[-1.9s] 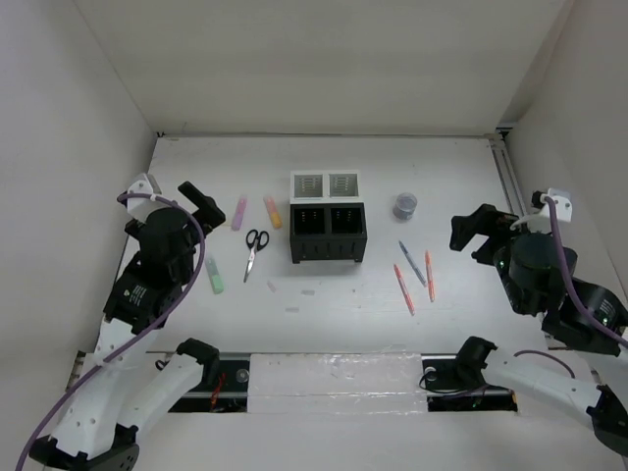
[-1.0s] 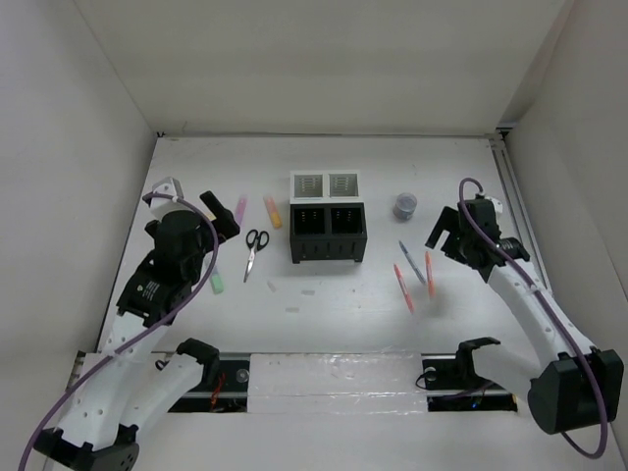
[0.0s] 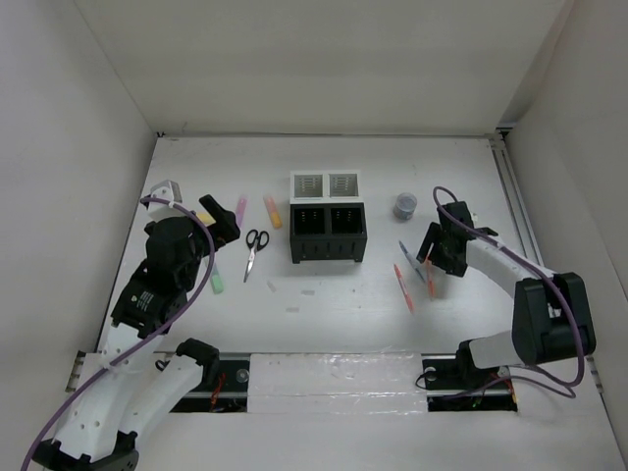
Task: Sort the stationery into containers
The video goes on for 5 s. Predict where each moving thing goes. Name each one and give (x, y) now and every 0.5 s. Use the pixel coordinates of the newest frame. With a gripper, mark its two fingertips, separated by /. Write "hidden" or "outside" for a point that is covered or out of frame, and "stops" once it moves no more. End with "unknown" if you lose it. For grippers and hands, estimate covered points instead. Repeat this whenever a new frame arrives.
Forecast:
orange pen: (430, 276) (430, 276) (430, 276) (430, 276) (428, 273) (429, 269) (414, 257) (385, 250) (357, 271) (345, 274) (344, 270)
red-orange pen: (403, 289) (403, 289) (403, 289) (403, 289) (397, 291) (367, 303) (346, 312) (326, 320) (314, 326) (309, 328) (309, 328)
robot's left gripper: (195, 229)/(232, 213) (198, 229)/(235, 214) (198, 229)/(235, 214) (197, 229)/(234, 215) (197, 229)/(234, 215) (199, 229)/(236, 215) (201, 229)/(239, 214) (212, 231)/(248, 216) (245, 216)/(278, 210) (272, 210)/(299, 212) (281, 217)/(305, 221)
robot's right gripper: (423, 260)/(448, 271) (422, 262)/(442, 270) (423, 263)/(441, 269) (426, 265)/(437, 269) (431, 266)/(433, 267) (436, 264)/(438, 265) (427, 230)/(430, 230) (383, 236)/(385, 236) (344, 269)/(346, 267) (337, 271)/(338, 269) (337, 259)/(338, 258)

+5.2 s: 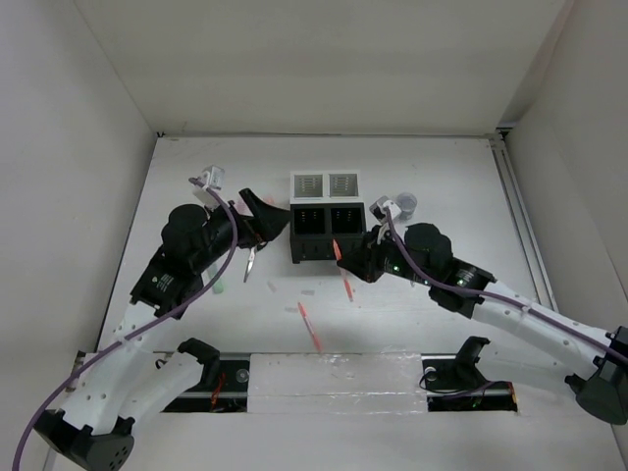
orange pen: (342, 270) (356, 263) (370, 269) (371, 273) (374, 274) (373, 275) (373, 277) (371, 280) (370, 282) (372, 286) (374, 286)
robot's left gripper: (263, 219)/(291, 212) (246, 255)/(274, 233) (246, 279)/(271, 256) (260, 287)/(281, 270) (262, 289)/(280, 273) (271, 291)/(291, 276) (279, 308)/(297, 290) (279, 313)/(291, 298) (280, 318)/(290, 306) (288, 314)/(294, 306) (289, 313)/(293, 307)
robot's right gripper: (337, 261)/(339, 259) (351, 252)/(353, 250) (365, 257)/(368, 256) (366, 263)/(368, 262) (368, 263)/(371, 262) (368, 264)/(370, 263) (368, 266)/(370, 265) (366, 269)/(368, 268) (365, 273)/(366, 271) (366, 277)/(368, 275) (368, 277)/(370, 275)

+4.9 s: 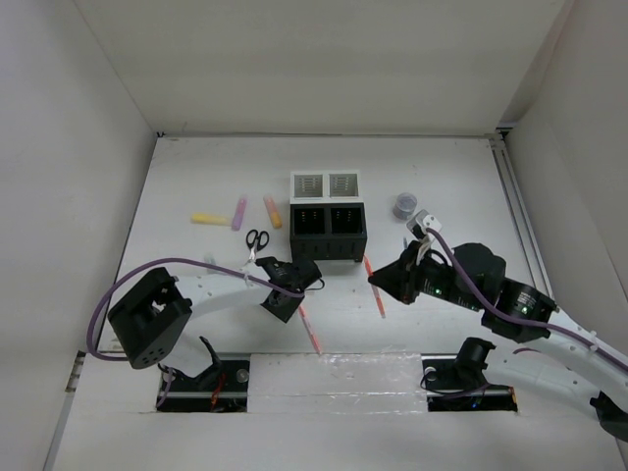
orange pen: (374, 286) (374, 287) (373, 286) (364, 281) (320, 284) (302, 289) (299, 286) (297, 282) (295, 281) (293, 280) (291, 276)
robot's left gripper: (289, 313)/(294, 307) (291, 312)/(293, 310) (290, 314)/(291, 312) (301, 254)/(302, 252) (281, 218)/(283, 218) (279, 228)/(280, 228) (283, 237)/(284, 237) (278, 230)/(280, 231) stops
robot's right gripper: (368, 277)/(370, 275) (368, 277)/(370, 276) (368, 277)/(369, 275) (361, 270)/(363, 268) (312, 275)/(313, 273) (295, 280)/(295, 279) (293, 277)/(294, 275) (291, 272)/(291, 270) (287, 270)/(288, 269) stops

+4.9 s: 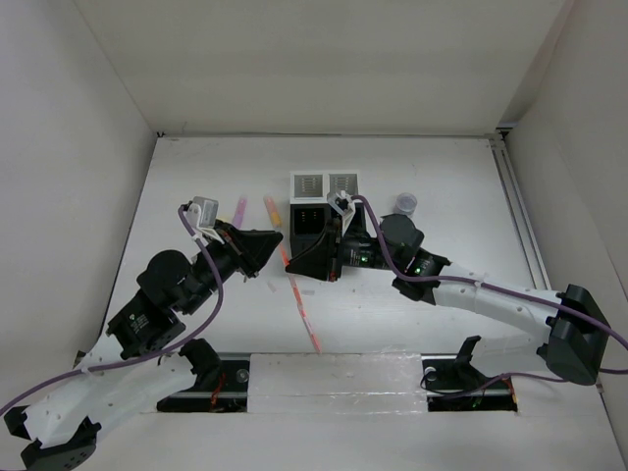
orange pen: (291, 277) (291, 275) (292, 273) (294, 269) (296, 267) (299, 262) (299, 258) stops
robot's right gripper: (285, 266)/(286, 265) (286, 265)/(286, 264) (285, 263)/(286, 261) (288, 256)/(289, 254) (290, 251)/(290, 249) (293, 245)/(293, 243) (292, 242)/(292, 241) (292, 240)/(292, 239) stops

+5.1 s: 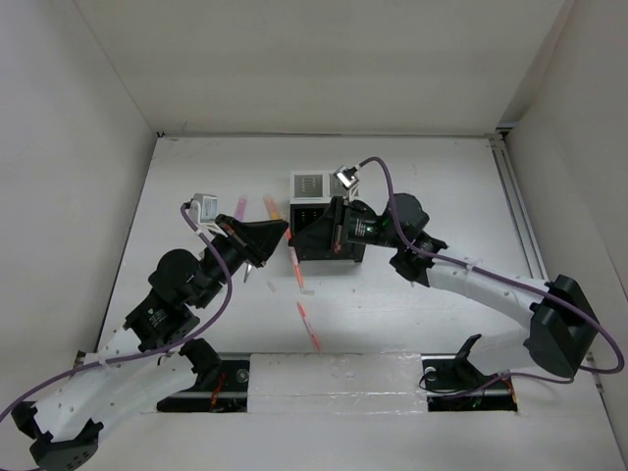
orange pen: (294, 256) (295, 251) (299, 224) (309, 179) (313, 158) (309, 170) (308, 179) (307, 185) (306, 189) stops
clear pen cap: (286, 227) (286, 221) (295, 193) (305, 154) (307, 136) (301, 149) (301, 159) (300, 166) (297, 173) stops
robot's left gripper: (286, 223)/(288, 223) (279, 226)/(283, 227) (249, 219)/(280, 219) (226, 241)/(263, 238) (223, 241)/(261, 240) (223, 240)/(260, 240) (222, 241)/(258, 241) (221, 241)/(257, 241) (219, 241)/(255, 241) (217, 243)/(254, 237) (220, 244)/(259, 238)
robot's right gripper: (289, 237)/(289, 237) (286, 235)/(287, 235) (291, 214)/(292, 214) (314, 144)/(315, 142) (310, 153)/(312, 151) (304, 163)/(306, 162) (305, 175)/(306, 174) (304, 178)/(308, 174) (306, 169)/(317, 158) (377, 195)/(402, 195) (397, 239)/(419, 243)

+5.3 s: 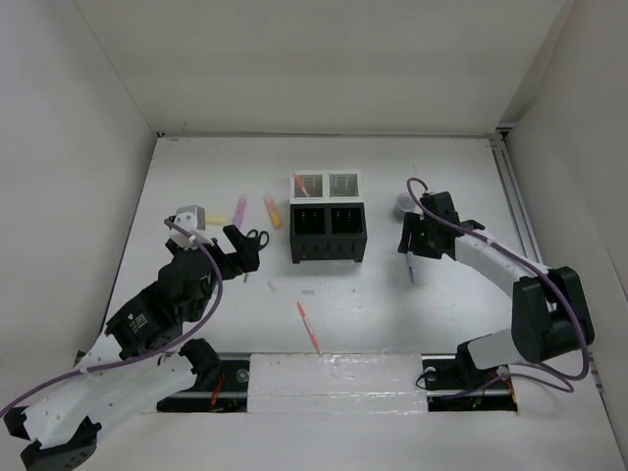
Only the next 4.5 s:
blue pen: (409, 261) (411, 261) (413, 260) (412, 254) (411, 237) (408, 230) (406, 225) (403, 226) (399, 229) (397, 231)
robot's left gripper: (218, 245)/(256, 238) (215, 245)/(253, 238) (211, 246)/(248, 239) (211, 246)/(248, 239) (245, 247)/(281, 232) (283, 277)/(306, 249) (296, 282)/(313, 258) (300, 286)/(315, 262) (299, 290)/(312, 267) (301, 294)/(313, 273)
robot's right gripper: (400, 249)/(420, 253) (404, 258)/(422, 262) (409, 262)/(416, 263) (413, 262)/(414, 262) (410, 236)/(410, 236) (408, 229)/(408, 229) (405, 227)/(405, 227) (402, 229)/(402, 229) (397, 234)/(397, 234) (396, 233)/(396, 233)

